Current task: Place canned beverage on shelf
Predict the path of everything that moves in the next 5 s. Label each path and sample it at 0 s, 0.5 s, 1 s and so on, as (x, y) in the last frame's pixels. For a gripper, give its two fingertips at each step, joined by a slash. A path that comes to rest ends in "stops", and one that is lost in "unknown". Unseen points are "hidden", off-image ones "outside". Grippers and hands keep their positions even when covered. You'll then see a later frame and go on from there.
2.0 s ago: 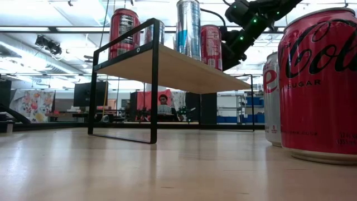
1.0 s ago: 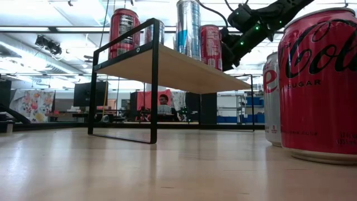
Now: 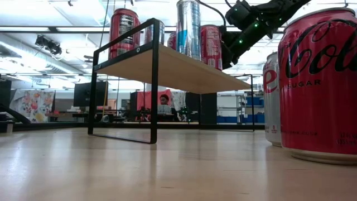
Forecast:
red soda can: (210, 49) (210, 49) (209, 49) (205, 48) (202, 47) (202, 47) (202, 47) (202, 47) (201, 47) stops
slim silver and blue can: (189, 31) (189, 31) (189, 31) (189, 31) (189, 31) (189, 31) (188, 31) (187, 32) (184, 33) stops
robot's right gripper: (206, 72)/(211, 73) (216, 63)/(222, 66) (217, 59)/(226, 62) (210, 60)/(220, 64) (213, 59)/(224, 62) (220, 47)/(232, 55) (205, 45)/(220, 54) (197, 49)/(213, 58) (193, 52)/(209, 60) (199, 43)/(214, 52) (230, 22)/(235, 40)

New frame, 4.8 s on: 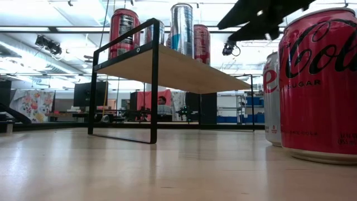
silver Diet Coke can: (287, 99) (287, 99) (288, 99) (287, 99) (275, 90) (253, 65) (230, 41) (218, 49) (206, 58) stops
robot's right gripper: (218, 27)/(229, 40) (247, 28)/(244, 45) (271, 57)/(264, 71) (288, 82)/(279, 89) (282, 81)/(275, 82) (261, 31)/(261, 41) (225, 35)/(229, 40) (207, 55)/(212, 59) (201, 61)/(205, 66) (201, 62)/(204, 67) (204, 58)/(207, 63)

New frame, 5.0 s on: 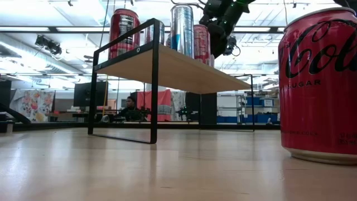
red Coca-Cola Zero can: (327, 88) (327, 88) (327, 88) (327, 88) (327, 88) (327, 88) (327, 88) (322, 88) (294, 92) (255, 95) (254, 95)
robot's right gripper: (204, 58)/(207, 63) (210, 51)/(213, 57) (221, 54)/(226, 59) (237, 52)/(238, 61) (260, 29)/(245, 54) outside/(241, 23) outside/(256, 28) (342, 25)/(270, 57) (278, 56)/(257, 71) (236, 66)/(243, 79) (227, 59)/(241, 79)

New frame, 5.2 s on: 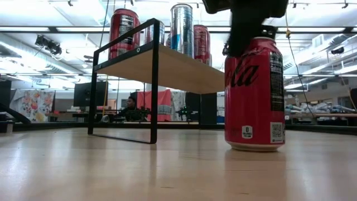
red Coca-Cola Zero can: (254, 95) (258, 93) (247, 92) (235, 82) (213, 36) (196, 5) (181, 0) (174, 4) (177, 12) (175, 17) (172, 17)
robot's right gripper: (232, 53)/(239, 76) (267, 52)/(232, 69) (264, 54)/(232, 68) (224, 38)/(226, 62) outside/(217, 19) outside outside outside outside/(188, 3) outside/(186, 11) outside/(183, 10)

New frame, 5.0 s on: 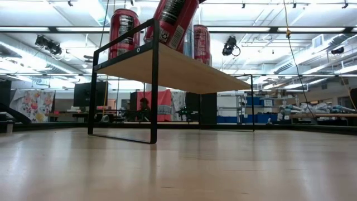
red Coca-Cola Zero can: (172, 17) (180, 17) (170, 5) (162, 1) (172, 0) (173, 20) (172, 19) (176, 18) stops
robot's right gripper: outside/(183, 10) outside/(187, 10) outside outside outside outside/(182, 11) outside/(180, 12) outside/(176, 12) outside/(174, 11) outside outside

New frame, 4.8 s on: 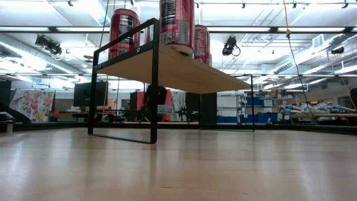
red Coca-Cola Zero can: (177, 19) (177, 19) (177, 19) (177, 19) (177, 19) (177, 19) (173, 21) (173, 21) (173, 21) (173, 21) (164, 23)
robot's right gripper: outside outside outside (209, 16)/(218, 21) (195, 28)/(206, 32) (197, 26)/(208, 33) (192, 44)/(204, 48) (196, 31)/(206, 38) (186, 6)/(196, 16) (183, 15)/(193, 24) (172, 23)/(181, 33)

